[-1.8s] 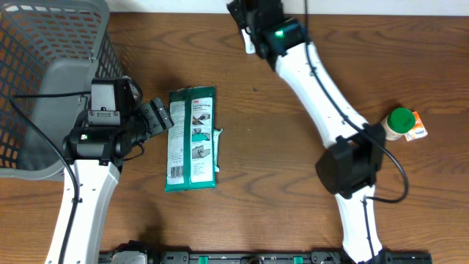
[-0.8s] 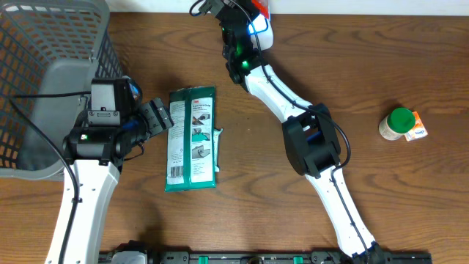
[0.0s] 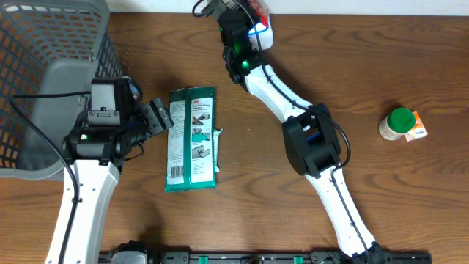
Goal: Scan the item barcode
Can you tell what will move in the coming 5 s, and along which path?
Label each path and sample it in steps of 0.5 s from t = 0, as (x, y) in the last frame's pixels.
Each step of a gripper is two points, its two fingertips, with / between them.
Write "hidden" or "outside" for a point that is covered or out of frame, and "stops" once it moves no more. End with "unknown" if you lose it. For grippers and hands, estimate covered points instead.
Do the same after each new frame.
red snack packet: (256, 7) (257, 9) hidden hidden (345, 90) (333, 116) (330, 131) (330, 131) (330, 131) (350, 125) (353, 123)
right gripper: (246, 7)/(250, 9) (247, 9)/(251, 10) outside outside (346, 78)/(348, 82) (337, 106)/(339, 110) (333, 113)/(337, 119) (306, 126)/(314, 125) (311, 133)/(322, 129) (331, 130)/(341, 126) (333, 123)/(344, 121)

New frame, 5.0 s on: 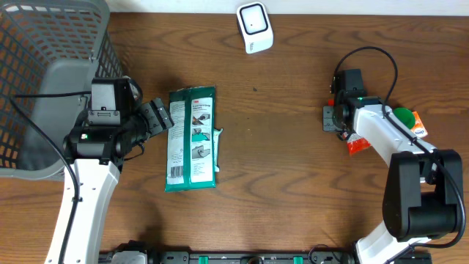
red snack packet: (353, 123) (362, 122) stops
right gripper: (333, 123)/(344, 121) (338, 122)/(347, 121) (268, 115)/(272, 119) (212, 137)/(222, 142) (198, 136)/(210, 142) (194, 130)/(207, 137) (190, 124)/(204, 132) (194, 124)/(202, 129) (200, 120)/(203, 123) (213, 118)/(216, 122) (226, 121)/(232, 124)

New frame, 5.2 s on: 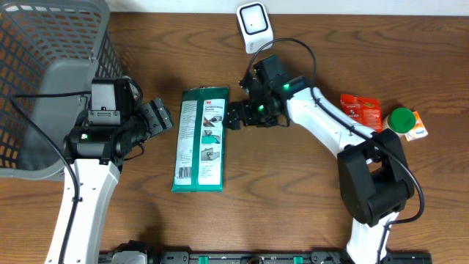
green 3M glove package: (200, 139) (200, 139) (202, 134) (228, 128) (273, 117) (287, 113) (281, 114) (276, 119) (274, 126) (271, 134) (267, 144)
left gripper: (138, 121)/(132, 121) (138, 121)/(132, 121) (138, 121)/(132, 121) (138, 121)/(132, 121) (138, 121)/(132, 121) (138, 121)/(132, 121) (138, 121)/(132, 121) (138, 121)/(132, 121) (138, 121)/(132, 121) (138, 121)/(132, 121) (164, 122)/(159, 122)
right gripper: (224, 122)/(230, 125) (203, 134)/(213, 139) (209, 130)/(213, 134) (233, 127)/(235, 130) (274, 121)/(276, 122) (287, 117)/(290, 118) (280, 117)/(283, 119) (278, 119)/(281, 121) (278, 122)/(281, 124) (278, 125)/(281, 128) (279, 132)/(284, 135)

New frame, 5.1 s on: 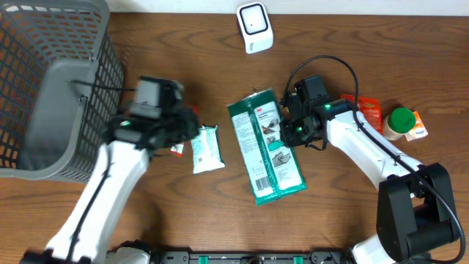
green 3M glove package: (266, 147) (265, 150) (265, 150) (265, 150) (265, 150) (265, 148) (270, 135) (275, 122) (281, 72) (260, 25) (224, 1)
left gripper: (173, 122)/(168, 122) (223, 131)/(218, 129) (232, 138)/(228, 136) (241, 143)/(237, 142) (242, 143)/(237, 142) (242, 143)/(237, 142) (197, 131)/(192, 131) (152, 120)/(147, 120) (141, 120)/(135, 120) stops
right gripper: (279, 133)/(284, 136) (281, 141)/(287, 143) (283, 146)/(289, 149) (284, 147)/(290, 148) (275, 155)/(282, 155) (263, 159)/(268, 159) (268, 147)/(272, 148) (273, 136)/(276, 138) (278, 88)/(280, 91) (258, 35)/(261, 38) (224, 7)/(228, 8)

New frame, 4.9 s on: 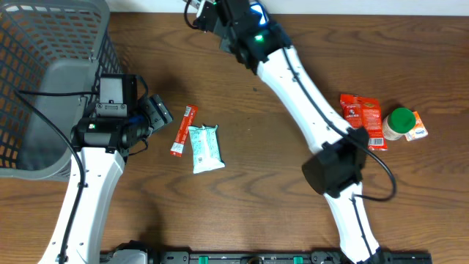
green 3M glove package: (224, 0) (224, 7) (219, 23) (221, 16) (221, 23) (223, 14) (224, 12) (224, 5) (244, 25) (269, 49) (311, 86)
right gripper: (224, 6)/(227, 7) (227, 10)/(231, 12) (229, 22)/(232, 25) (235, 15)/(238, 18) (237, 21)/(240, 24) (241, 14)/(244, 16) (241, 12)/(244, 15) (237, 7)/(240, 10) (251, 34)/(254, 36) (270, 60)/(272, 61) (306, 75)/(308, 78)

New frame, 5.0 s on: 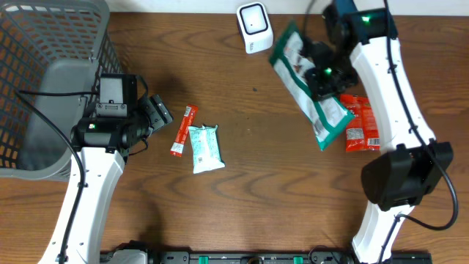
green 3M glove package: (311, 86) (339, 107) (334, 117) stops
small mint-green wipes packet: (206, 149) (206, 149) (206, 149) (206, 149) (206, 149) (206, 149) (207, 149) (215, 144) (232, 111) (232, 75) (240, 44)
right gripper: (306, 75)/(308, 78) (337, 101)/(339, 104) (335, 107)/(344, 110) (282, 111)/(289, 114) (224, 119)/(230, 123) (204, 143)/(214, 147) (205, 150)/(213, 150) (213, 144)/(217, 144) (231, 115)/(235, 113) (233, 81)/(237, 78) (240, 46)/(244, 46)

